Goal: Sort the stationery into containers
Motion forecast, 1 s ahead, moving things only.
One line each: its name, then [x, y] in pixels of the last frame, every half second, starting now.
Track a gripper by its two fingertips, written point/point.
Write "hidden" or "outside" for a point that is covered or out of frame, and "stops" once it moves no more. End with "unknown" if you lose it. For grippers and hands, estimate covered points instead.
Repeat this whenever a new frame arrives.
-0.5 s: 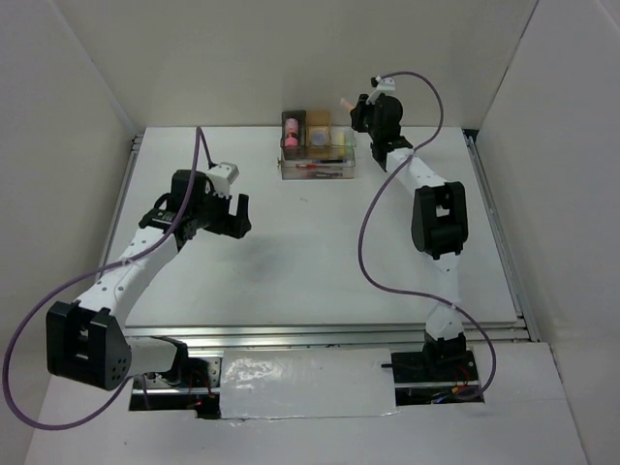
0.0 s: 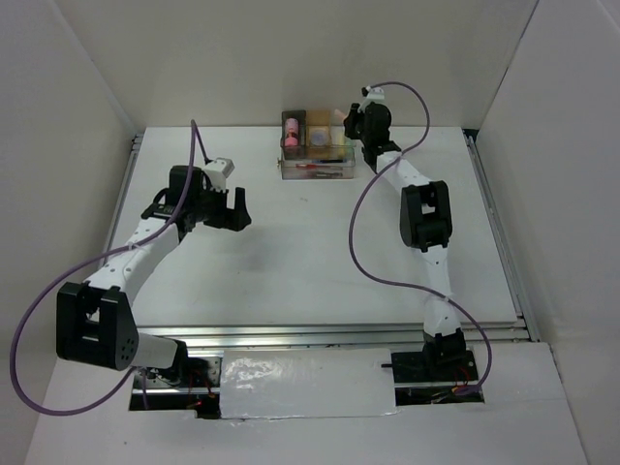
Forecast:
pale orange highlighter: [344, 117] [340, 140] [338, 139]
robot's left gripper: [223, 213]/[249, 219] [223, 208]/[249, 214] [210, 215]/[240, 222]
robot's right gripper: [345, 122]/[350, 122] [332, 125]/[353, 125] [373, 140]/[405, 133]

